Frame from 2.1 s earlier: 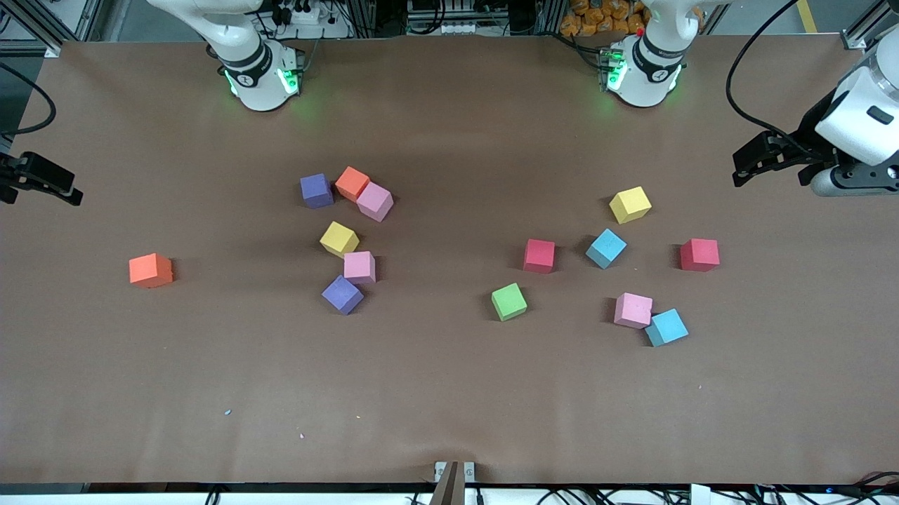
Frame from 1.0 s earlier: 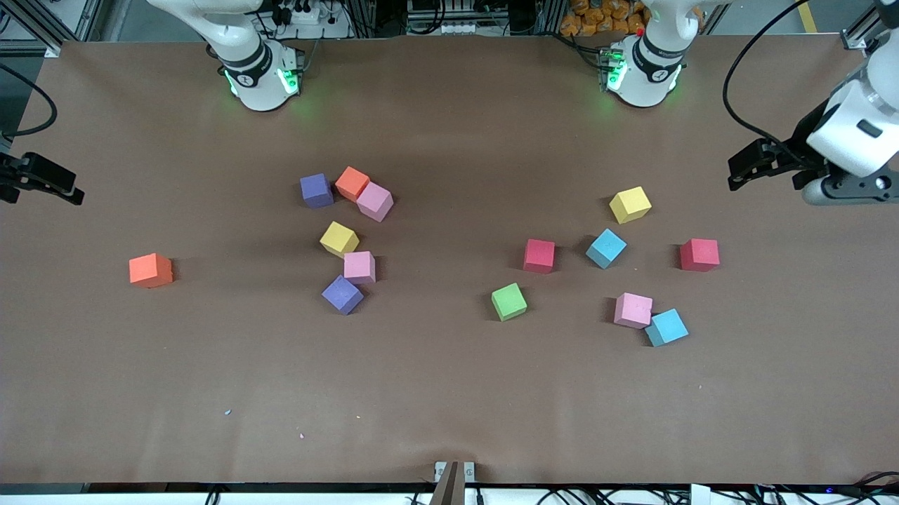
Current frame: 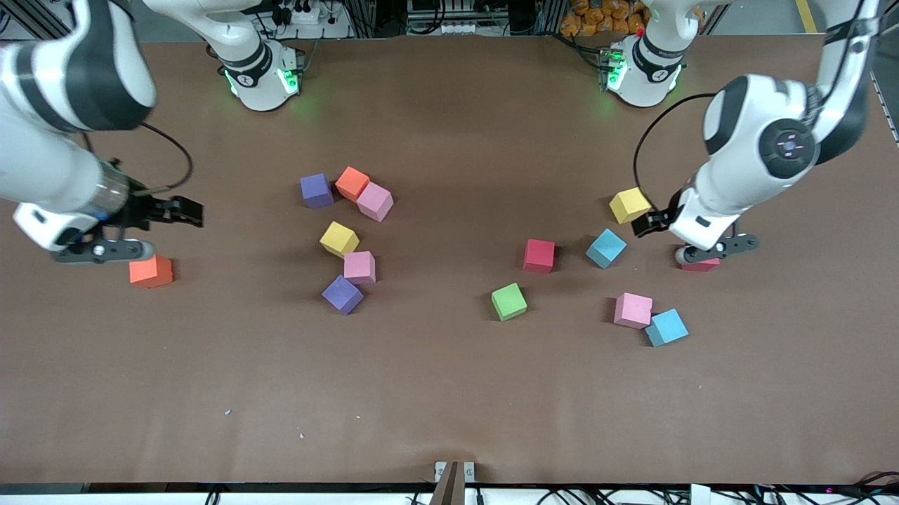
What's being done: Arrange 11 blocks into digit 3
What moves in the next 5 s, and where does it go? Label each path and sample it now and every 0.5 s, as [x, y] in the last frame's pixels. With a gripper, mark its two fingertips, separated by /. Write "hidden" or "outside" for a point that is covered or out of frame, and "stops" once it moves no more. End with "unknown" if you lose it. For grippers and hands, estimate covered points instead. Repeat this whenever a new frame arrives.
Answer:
light blue cube: [605, 248] [605, 248] [605, 248] [605, 248] [605, 248] [605, 252] [569, 234] [514, 202] [468, 168] stops
robot's left gripper: [640, 234]/[682, 225] [622, 247]/[655, 232] [607, 260]/[635, 241] [599, 258]/[626, 239] [592, 256]/[619, 237] [596, 258]/[612, 244] [569, 243]/[588, 231] [497, 195]/[519, 189] [455, 164]/[476, 164] [453, 171]/[473, 172] [454, 171]/[474, 172]
robot's right gripper: [151, 225]/[199, 222] [232, 226]/[275, 232] [277, 227]/[313, 240] [314, 233]/[340, 253] [322, 237]/[346, 259] [322, 233]/[346, 254] [316, 232]/[342, 252] [329, 225]/[353, 246] [305, 233]/[330, 253] [316, 226]/[340, 247] [318, 226]/[341, 246]

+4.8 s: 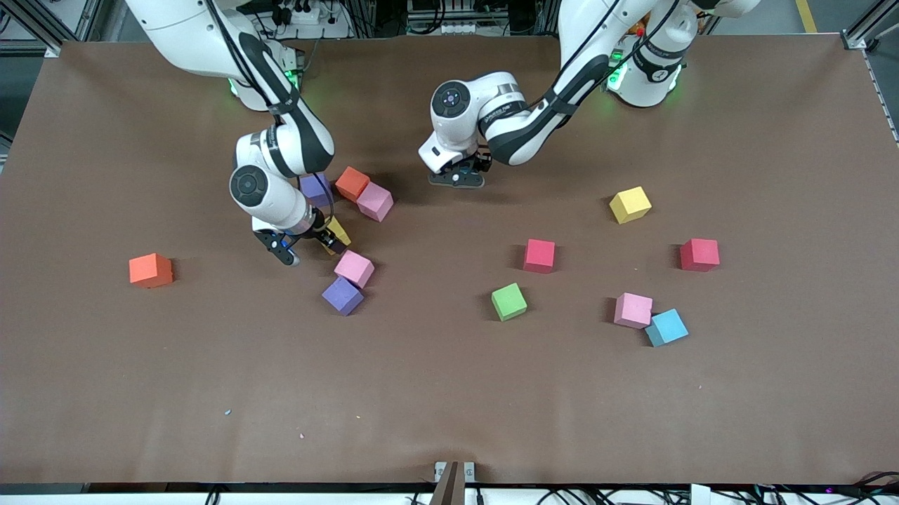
yellow cube: [332, 234] [331, 233] [331, 234] [329, 236] [341, 229] [370, 209] [398, 190] [420, 184] [430, 175] [435, 173] [437, 173]
robot's left gripper: [454, 170]/[474, 172] [454, 171]/[474, 172] [443, 172]/[477, 174] [455, 191]/[493, 188] [513, 234]/[552, 234] [530, 255]/[568, 258] [518, 254]/[555, 259] [520, 255]/[556, 261] [525, 260]/[548, 262] [527, 269]/[549, 261] [542, 268]/[557, 251]
robot's right gripper: [317, 225]/[341, 247] [323, 226]/[340, 240] [323, 227]/[340, 236] [320, 236]/[340, 240] [319, 237]/[340, 228] [362, 214]/[377, 196] [398, 202]/[402, 183] [418, 199]/[418, 180] [429, 185]/[428, 167] [433, 184]/[433, 166] [437, 185]/[436, 167]

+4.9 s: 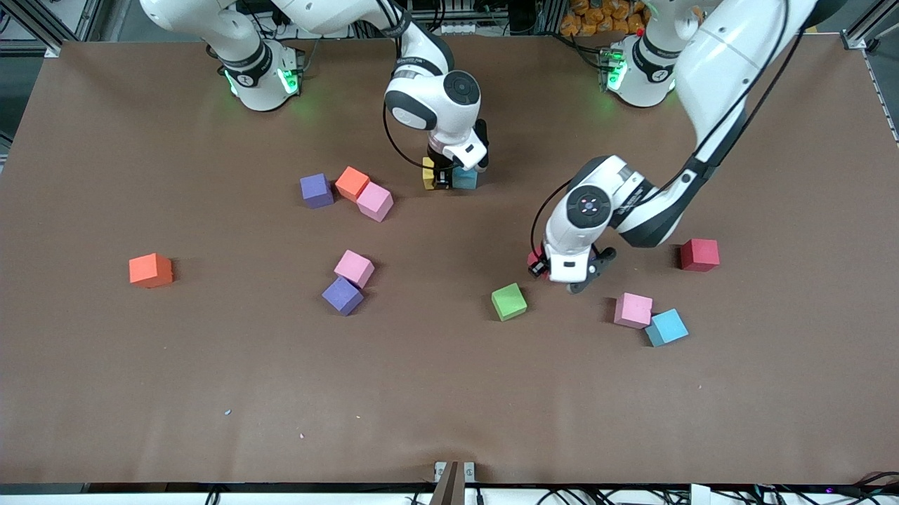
red cube: [544, 260] [560, 249] [555, 248] [554, 247] [551, 242] [538, 230] [512, 208] [495, 191] [496, 186] stops
robot's left gripper: [538, 271]/[555, 255] [561, 262]/[572, 242] [554, 261]/[562, 239] [553, 260]/[559, 238] [550, 256]/[554, 233] [541, 245]/[543, 222] [506, 216]/[506, 195] [495, 203]/[495, 182] [497, 198]/[498, 178] stops
robot's right gripper: [436, 185]/[435, 167] [439, 185]/[438, 167] [440, 186]/[439, 168] [441, 190]/[440, 162] [440, 184]/[439, 154] [424, 176]/[430, 144] [394, 192]/[419, 168] [371, 203]/[401, 182] [366, 201]/[391, 176] [367, 202]/[391, 177] [371, 207]/[392, 181]

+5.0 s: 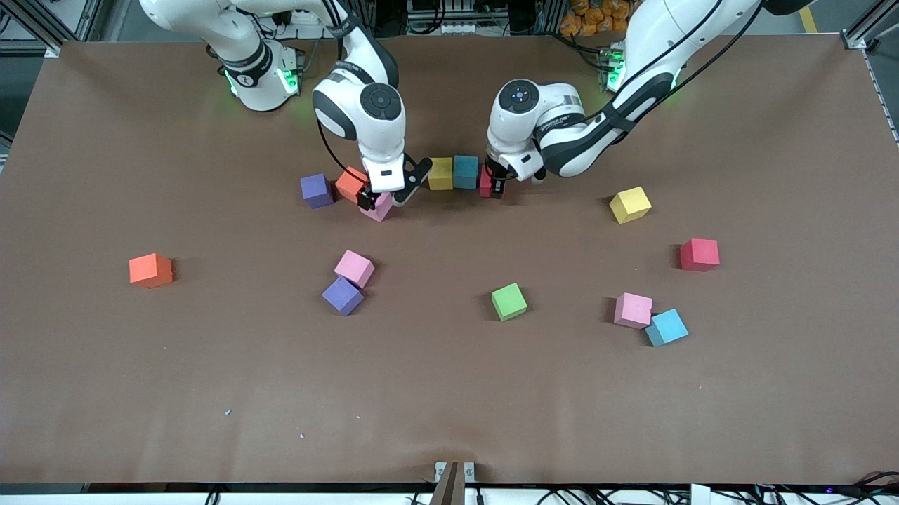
pink cube: [375, 202] [375, 202] [375, 202] [375, 202] [377, 203] [382, 204] [392, 206] [408, 206] [425, 211] [437, 208] [440, 202]
robot's left gripper: [494, 194]/[495, 174] [491, 192]/[493, 173] [491, 192]/[492, 172] [489, 191]/[491, 171] [487, 192]/[489, 164] [483, 188]/[487, 157] [490, 185]/[494, 152] [499, 219]/[507, 185] [510, 252]/[529, 222] [523, 287]/[550, 262] [508, 305]/[538, 283]
robot's right gripper: [371, 207]/[392, 181] [368, 209]/[388, 183] [363, 213]/[382, 187] [368, 213]/[381, 195] [370, 212]/[383, 195] [372, 212]/[389, 198] [379, 209]/[401, 201] [394, 206]/[418, 203] [412, 212]/[436, 212] [426, 208]/[449, 210] [428, 202]/[451, 204]

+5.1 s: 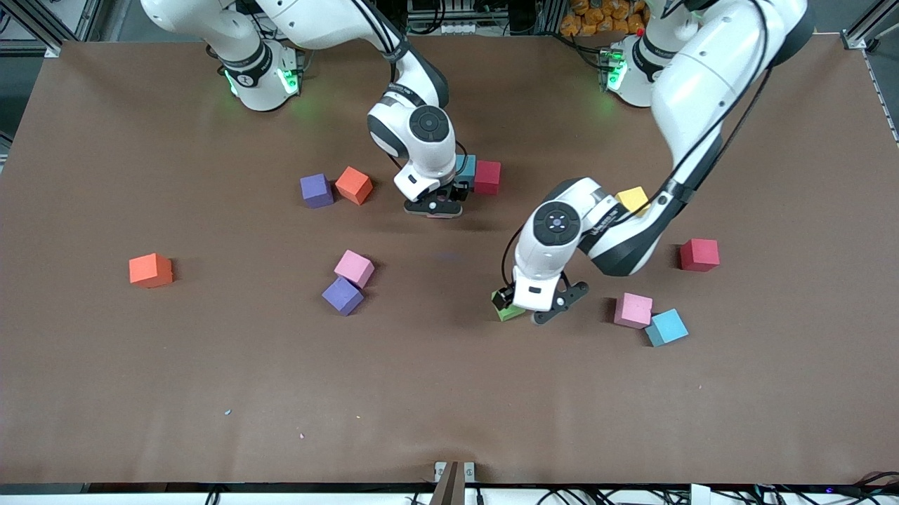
green cube: [508, 302] [508, 302] [508, 302] [508, 302] hidden [524, 308] [541, 314] [550, 317] [548, 315] [552, 312] [559, 311]
robot's left gripper: [505, 305]/[536, 283] [503, 311]/[536, 293] [495, 310]/[529, 294] [493, 307]/[527, 293] [504, 312]/[525, 303] [515, 321]/[535, 308] [541, 327]/[557, 309] [547, 329]/[561, 309] [541, 327]/[555, 306] [546, 322]/[558, 301] [555, 324]/[565, 301]

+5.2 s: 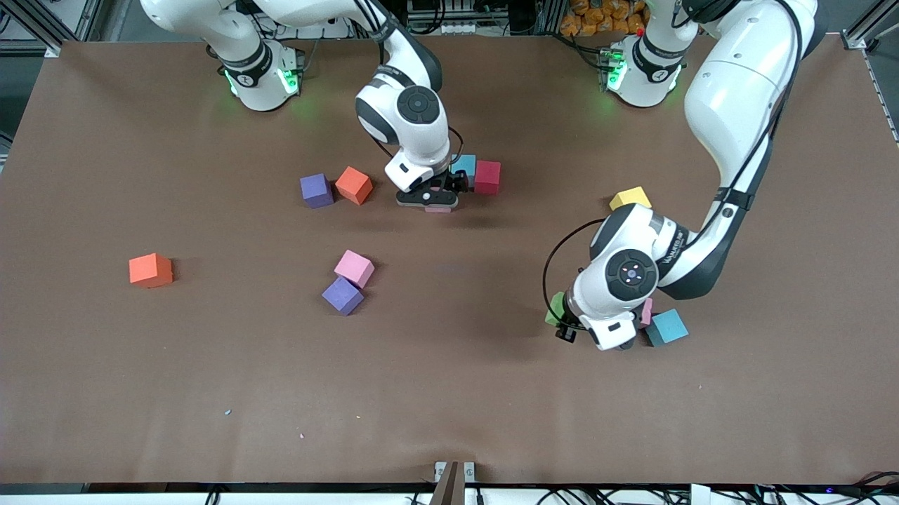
pink cube: [354, 268] [354, 268] [354, 268] [354, 268] [354, 268] [354, 268] [353, 268] [364, 262] [385, 251] [403, 248] [420, 246]
robot's right gripper: [418, 194]/[454, 196] [384, 204]/[420, 211] [355, 236]/[393, 247] [325, 272]/[359, 289] [327, 271]/[361, 288] [332, 264]/[364, 281] [334, 266]/[362, 280] [338, 266]/[358, 274] [370, 251]/[392, 257] [397, 247]/[420, 250] [414, 251]/[435, 253]

